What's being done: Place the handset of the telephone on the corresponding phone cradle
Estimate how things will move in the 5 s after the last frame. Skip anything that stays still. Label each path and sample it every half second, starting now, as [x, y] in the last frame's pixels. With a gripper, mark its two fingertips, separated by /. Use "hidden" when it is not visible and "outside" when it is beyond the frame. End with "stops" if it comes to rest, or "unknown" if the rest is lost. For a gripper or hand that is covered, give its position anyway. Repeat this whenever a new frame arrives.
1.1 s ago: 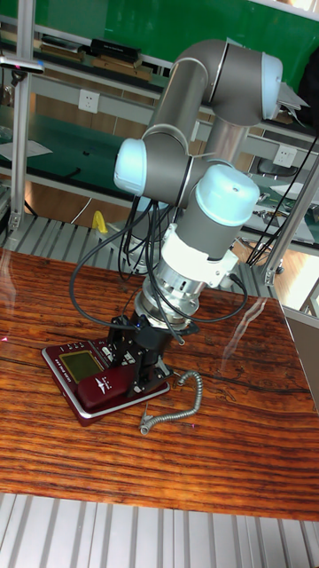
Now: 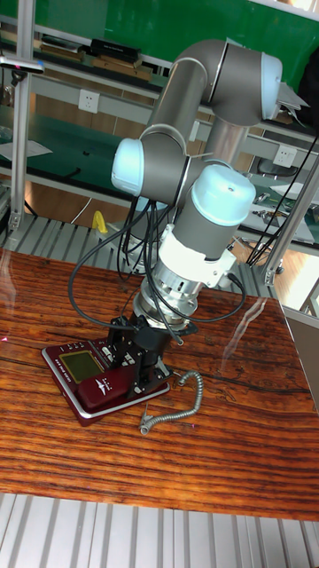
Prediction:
black two-finger gripper: [114, 376]/[129, 397] [113, 376]/[128, 397] [112, 376]/[128, 397] [111, 375]/[127, 398] [109, 374]/[128, 398] [107, 372]/[129, 399] [107, 367]/[131, 397] [107, 360]/[132, 393] [108, 356]/[133, 389] [112, 367]/[127, 385] [116, 378]/[122, 381]

